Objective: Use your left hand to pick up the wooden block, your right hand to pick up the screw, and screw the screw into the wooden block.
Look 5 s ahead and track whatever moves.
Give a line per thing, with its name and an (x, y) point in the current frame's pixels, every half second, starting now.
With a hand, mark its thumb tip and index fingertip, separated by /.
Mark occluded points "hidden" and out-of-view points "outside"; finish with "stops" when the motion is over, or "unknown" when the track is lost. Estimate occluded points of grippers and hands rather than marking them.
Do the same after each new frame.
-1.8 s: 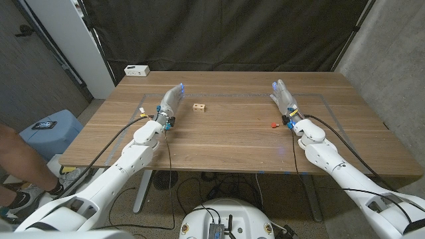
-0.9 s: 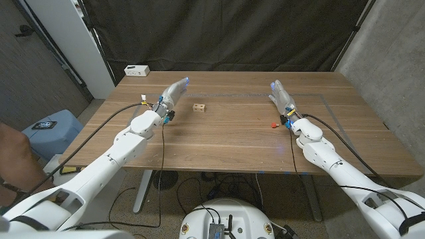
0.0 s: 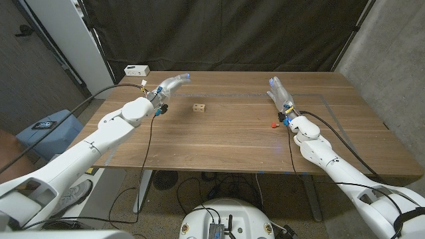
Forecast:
left robot hand: (184, 84)/(188, 75) (185, 83)/(191, 76) (189, 87)/(193, 77) (193, 91)/(196, 78) (195, 94)/(198, 79) (195, 96)/(198, 82) (195, 98)/(199, 84) (195, 100)/(199, 87) (195, 102)/(198, 89) (196, 104)/(199, 92) (196, 106)/(200, 94)

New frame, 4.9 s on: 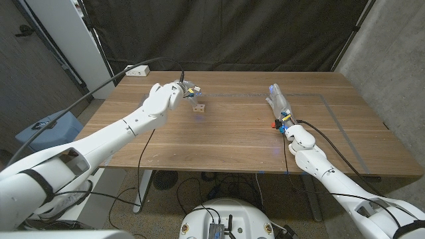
left robot hand: (196, 106)/(200, 94) (196, 107)/(200, 96) (196, 108)/(201, 99) (197, 110)/(201, 102) stops

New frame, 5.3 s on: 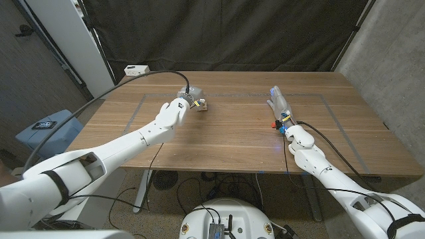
wooden block with holes: (201, 106) (205, 104) (210, 100) (214, 96) (218, 94) (221, 91) (223, 90) (225, 89) stops
left robot hand: (199, 109)/(203, 103) (203, 108)/(206, 100) (208, 104)/(209, 97) (212, 101)/(211, 94) (216, 99)/(215, 91) (218, 96)/(218, 89) (221, 95)/(220, 88) (224, 94)/(221, 87) stops
right robot hand: (268, 101)/(272, 90) (268, 100)/(272, 90) (269, 100)/(273, 89) (271, 100)/(273, 88) (273, 100)/(272, 89) (274, 101)/(272, 92) (274, 102)/(272, 95) (272, 105)/(273, 96) (272, 110)/(273, 98) (273, 114)/(272, 102) (274, 118)/(271, 105)

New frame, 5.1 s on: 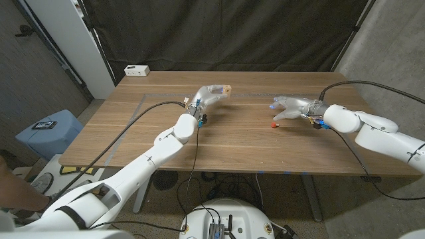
wooden block with holes: (227, 90) (229, 90) (231, 90) (233, 92) (234, 94) (234, 95) stops
left robot hand: (226, 96)/(223, 88) (229, 96)/(225, 88) (231, 96)/(227, 88) (233, 98)/(229, 90) (233, 100)/(230, 92) (234, 101)/(230, 93) stops
right robot hand: (274, 119)/(271, 106) (275, 123)/(271, 110) (276, 126)/(271, 113) (276, 127)/(271, 115) (276, 128)/(271, 117) (276, 129)/(271, 118) (276, 129)/(270, 119) stops

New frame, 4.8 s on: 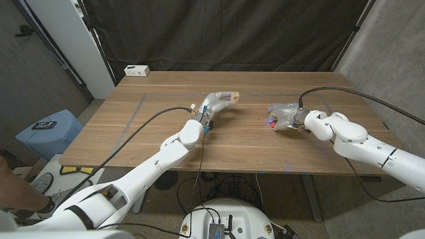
red-headed screw: (275, 125) (274, 125) (274, 125) (274, 125) (274, 125) (274, 124) (274, 124) (274, 123) (274, 122) (274, 119) (274, 116)
right robot hand: (274, 129)/(270, 121) (274, 129)/(270, 122) (274, 129)/(270, 122) (274, 129)/(270, 122) (274, 128)/(271, 122) (274, 128)/(271, 121) (274, 127)/(271, 121) (274, 127)/(271, 120) (274, 126)/(272, 119) (274, 123)/(272, 116) (274, 120)/(272, 113)

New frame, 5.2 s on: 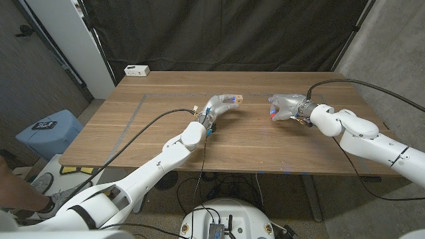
wooden block with holes: (238, 99) (239, 99) (241, 99) (244, 100) (246, 99) (248, 99) (250, 99) (252, 99) (253, 99) stops
red-headed screw: (274, 115) (273, 110) (271, 105) (270, 99) (269, 93) (269, 88) (270, 83) (271, 80) (269, 79) stops
left robot hand: (238, 105)/(234, 97) (239, 105)/(235, 97) (240, 105)/(237, 97) (243, 106)/(240, 98) (245, 105)/(242, 97) (248, 105)/(244, 97) (249, 104)/(246, 97) (251, 105)/(248, 98) (253, 105)/(249, 98) stops
right robot hand: (274, 119)/(272, 112) (272, 114)/(271, 108) (270, 108)/(269, 102) (268, 102)/(268, 96) (267, 97)/(268, 90) (266, 92)/(268, 85) (266, 86)/(269, 81) (268, 82)/(270, 78) (266, 81)/(269, 77) stops

